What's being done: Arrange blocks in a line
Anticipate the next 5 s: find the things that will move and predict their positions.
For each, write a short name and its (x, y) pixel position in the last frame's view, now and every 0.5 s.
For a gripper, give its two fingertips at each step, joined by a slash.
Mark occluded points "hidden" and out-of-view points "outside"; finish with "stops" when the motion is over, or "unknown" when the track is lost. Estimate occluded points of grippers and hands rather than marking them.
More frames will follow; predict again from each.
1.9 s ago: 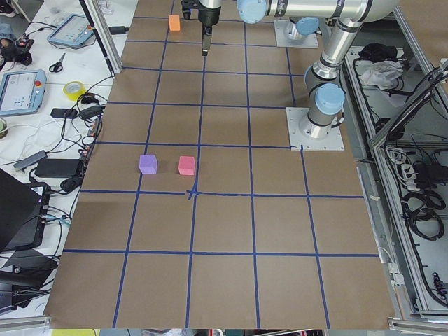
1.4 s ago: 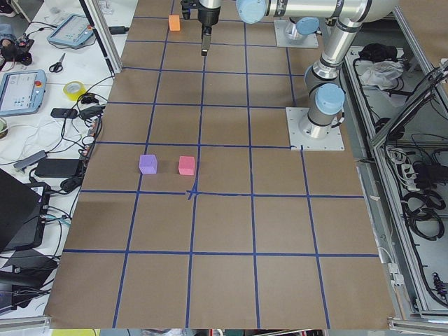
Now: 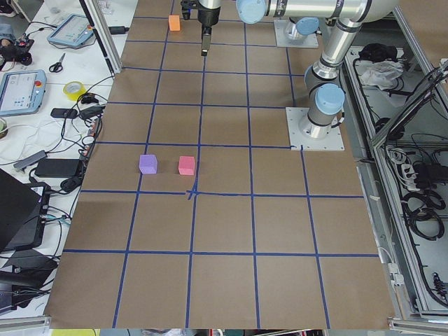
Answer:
orange block: (174, 23) (174, 23) (174, 23) (174, 23) (174, 23) (174, 23) (174, 23) (173, 22) (172, 22) (172, 27) (173, 42)
robot's right gripper: outside outside outside outside (177, 11)/(175, 2) (176, 20)/(175, 11) (176, 25)/(175, 15) (177, 27)/(176, 19) (174, 23)/(174, 18) (172, 30)/(173, 24) (173, 45)/(176, 40)

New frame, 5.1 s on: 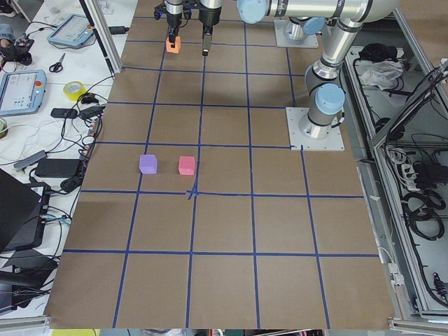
orange block: (173, 45) (174, 61) (175, 69) stops
robot's left gripper: (205, 56)/(205, 41) (205, 56)/(206, 42) (205, 57)/(205, 42) (205, 57)/(205, 43) (204, 56)/(204, 42) (195, 56)/(196, 42) (178, 68)/(179, 54) (174, 74)/(173, 59) (169, 72)/(169, 57) (173, 72)/(172, 57) (173, 77)/(173, 64)
robot's right gripper: (174, 49)/(176, 43) (174, 66)/(177, 60) (176, 72)/(178, 66) (176, 72)/(180, 63) (175, 53)/(180, 43) (182, 13)/(184, 3) outside outside outside stops

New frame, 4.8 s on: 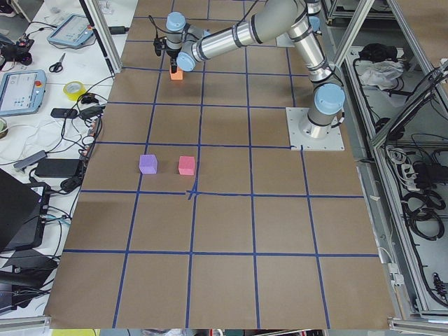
orange block: (176, 71) (177, 71) (177, 71) (173, 74) (163, 96) (160, 120) (162, 138) (164, 155) (166, 156) (168, 159) (169, 162)
robot's left gripper: (174, 73)/(173, 60) (172, 81)/(173, 70) (173, 77)/(174, 71) (167, 79)/(167, 72) (155, 107)/(156, 99) (151, 140)/(153, 131) (154, 154)/(157, 145) (156, 161)/(160, 151) (158, 161)/(162, 152) (159, 164)/(162, 155) (161, 169)/(164, 160)

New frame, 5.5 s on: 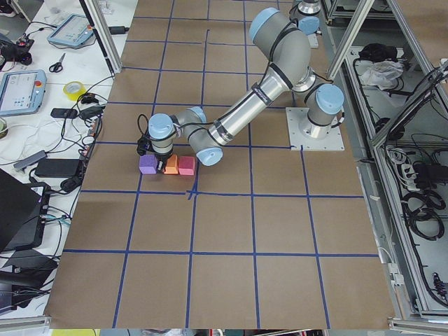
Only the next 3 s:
robot's left gripper: (164, 170)/(167, 160) (165, 171)/(168, 161) (162, 174)/(168, 157) (161, 163)/(167, 146) (168, 115)/(173, 99) (192, 59)/(194, 44) (204, 47)/(205, 34)

